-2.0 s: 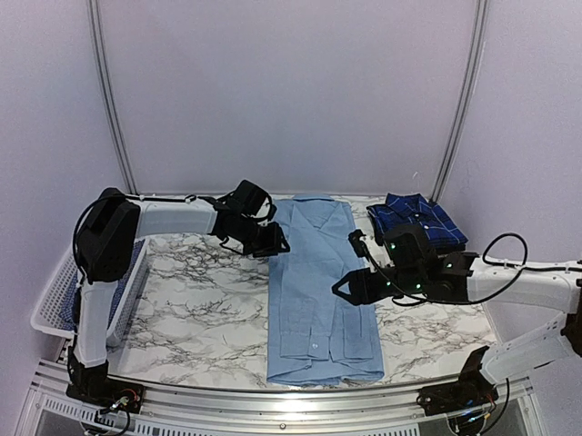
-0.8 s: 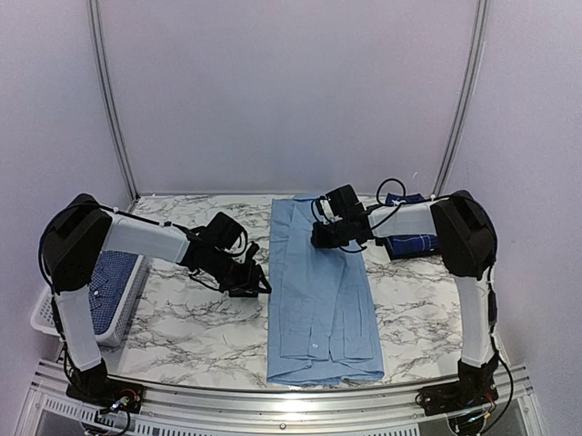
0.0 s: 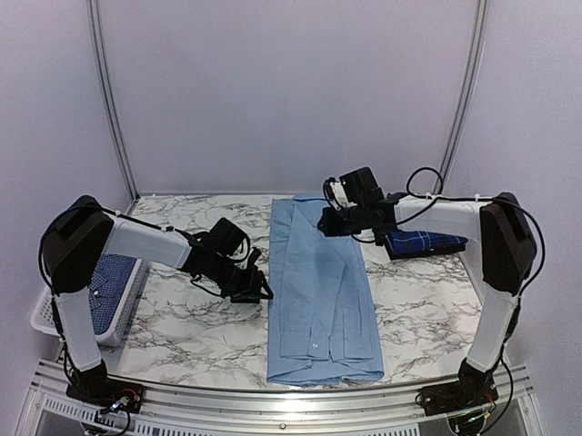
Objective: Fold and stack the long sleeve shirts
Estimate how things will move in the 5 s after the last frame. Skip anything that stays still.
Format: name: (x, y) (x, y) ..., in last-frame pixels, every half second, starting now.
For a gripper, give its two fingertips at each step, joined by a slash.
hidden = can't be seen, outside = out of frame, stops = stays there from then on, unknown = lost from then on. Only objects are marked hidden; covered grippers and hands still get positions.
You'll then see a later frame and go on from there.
light blue long sleeve shirt: (320, 297) (320, 297) (310, 298) (300, 298) (290, 298) (285, 298) stops
robot's left gripper: (260, 301)/(272, 298) (261, 300)/(273, 298) (271, 297)/(272, 297) (262, 295)/(262, 295) (239, 300)/(239, 300) (236, 298)/(236, 298) (225, 297)/(235, 295) (221, 337)/(236, 335) (219, 345)/(234, 343) (219, 352)/(234, 349) (218, 359)/(234, 357)
robot's right gripper: (319, 226)/(323, 226) (331, 265)/(333, 265) (330, 264)/(333, 264) (310, 242)/(313, 242) (276, 245)/(280, 245) (287, 246)/(291, 245) (309, 273)/(315, 273) (334, 334)/(341, 334) (331, 357)/(337, 356) (342, 370)/(351, 369) (343, 357)/(354, 358)

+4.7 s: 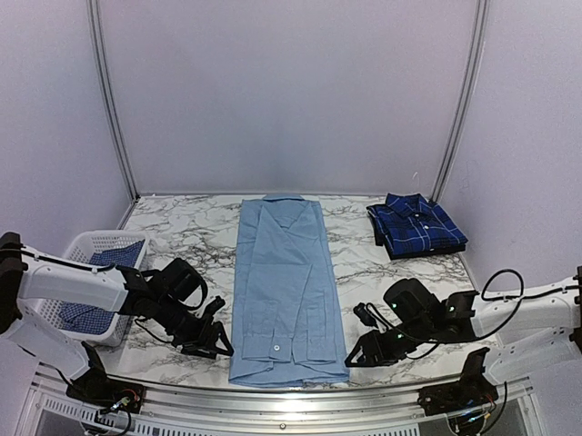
light blue long sleeve shirt: (285, 298) (286, 298) (286, 298) (286, 298) (286, 297) (286, 295) (285, 281) (284, 253) (284, 247) (284, 258) (283, 270)
robot's left gripper: (216, 356)/(233, 354) (224, 359)/(238, 357) (237, 359)/(246, 357) (239, 363)/(244, 361) (235, 363)/(244, 360) (243, 359)/(245, 359) (245, 330)/(245, 330) (251, 265)/(251, 265) (248, 261)/(248, 261) (245, 284)/(245, 284) (241, 285)/(244, 282)
robot's right gripper: (346, 363)/(357, 363) (337, 355)/(348, 357) (333, 354)/(340, 356) (336, 356)/(343, 359) (335, 359)/(343, 363) (331, 358)/(333, 359) (325, 321)/(325, 321) (321, 261)/(321, 261) (317, 251)/(317, 251) (319, 276)/(319, 276) (320, 276)/(320, 277)

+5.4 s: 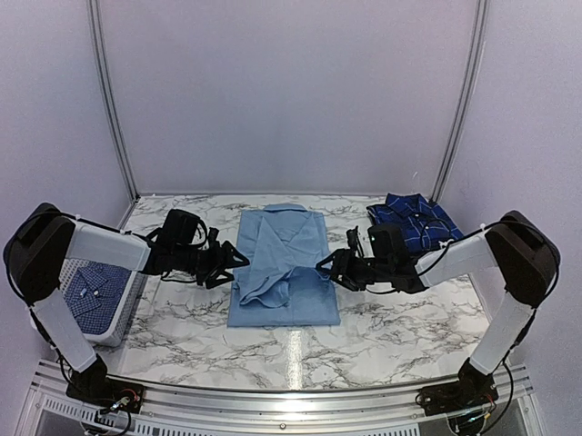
robot's left gripper: (234, 277)/(248, 263) (228, 293)/(239, 288) (246, 310)/(251, 309) (250, 265)/(258, 263) (239, 266)/(248, 264) (245, 272)/(248, 271) (242, 270)/(245, 269) (241, 270)/(245, 269) (240, 267)/(245, 266) (231, 258)/(239, 256) (228, 299)/(236, 298)
robot's right gripper: (318, 266)/(329, 275) (319, 264)/(334, 266) (304, 284)/(309, 284) (299, 276)/(305, 276) (324, 270)/(329, 270) (315, 263)/(321, 263) (324, 266)/(330, 266) (310, 252)/(317, 253) (322, 267)/(328, 268) (326, 269)/(333, 270) (314, 310)/(322, 310)

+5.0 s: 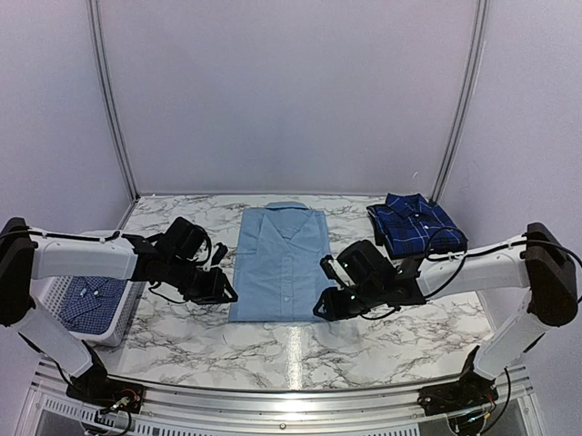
light blue long sleeve shirt: (284, 265) (284, 265) (284, 265) (284, 265) (284, 265) (284, 265) (284, 265) (285, 266) (281, 268) (280, 248) (277, 272)
robot's left gripper: (228, 300)/(236, 299) (225, 311)/(233, 310) (222, 318)/(229, 317) (219, 323)/(227, 322) (223, 324)/(230, 323) (222, 325)/(229, 325) (229, 321)/(234, 321) (233, 321)/(233, 321) (228, 293)/(228, 293) (244, 225)/(244, 225) (242, 260)/(242, 260)
robot's right gripper: (314, 312)/(322, 311) (324, 330)/(331, 330) (321, 311)/(326, 311) (339, 324)/(345, 324) (339, 321)/(345, 321) (335, 320)/(341, 319) (335, 319)/(340, 317) (338, 319)/(338, 319) (334, 288)/(334, 288) (319, 224)/(319, 224) (330, 260)/(330, 260)

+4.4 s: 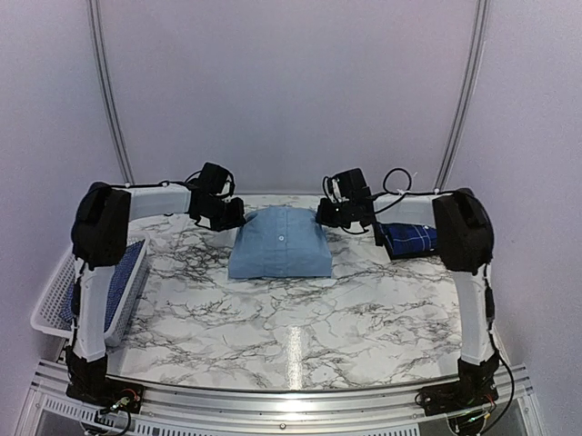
light blue long sleeve shirt: (280, 244) (278, 269) (275, 288) (273, 286) (271, 284) (271, 284) (271, 284) (273, 285) (282, 287) (287, 289) (290, 291)
robot's left gripper: (245, 223)/(245, 223) (245, 253)/(245, 253) (234, 248)/(234, 248) (240, 235)/(244, 233) (235, 241)/(243, 239) (240, 240)/(245, 238) (245, 243)/(245, 243) (246, 243)/(246, 243) (255, 238)/(258, 238) (243, 237)/(251, 235) (228, 269)/(230, 269)
robot's right gripper: (317, 217)/(317, 217) (327, 253)/(327, 253) (339, 246)/(339, 246) (327, 240)/(335, 241) (320, 255)/(330, 256) (319, 260)/(329, 262) (324, 264)/(328, 264) (324, 253)/(324, 253) (340, 273)/(340, 273) (346, 282)/(353, 283) (290, 285)/(303, 283)

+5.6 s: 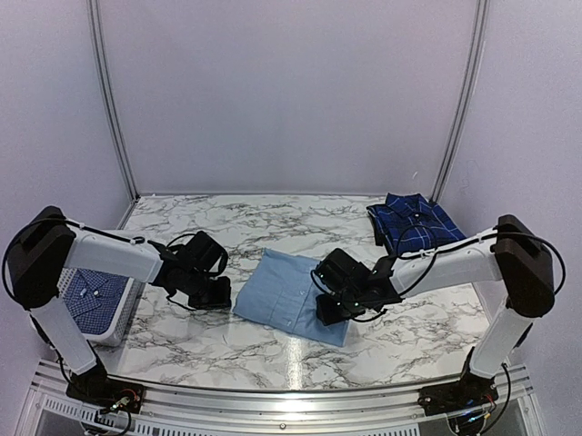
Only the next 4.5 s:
light blue long sleeve shirt: (296, 296) (296, 296) (297, 296) (297, 296) (285, 294) (268, 293) (257, 292) (257, 292) (257, 292) (245, 285)
robot's left gripper: (228, 304)/(230, 304) (231, 281)/(251, 279) (247, 288)/(263, 289) (258, 291)/(259, 291) (222, 298)/(222, 298) (206, 298)/(215, 295) (202, 296)/(215, 292) (206, 295)/(216, 291) (215, 290)/(215, 290) (207, 269)/(207, 269)
robot's right gripper: (319, 314)/(331, 311) (334, 301)/(349, 299) (350, 313)/(364, 312) (349, 311)/(363, 311) (327, 296)/(341, 294) (302, 282)/(314, 280) (306, 291)/(308, 290) (306, 293)/(308, 293) (305, 293)/(308, 293) (296, 294)/(298, 294)

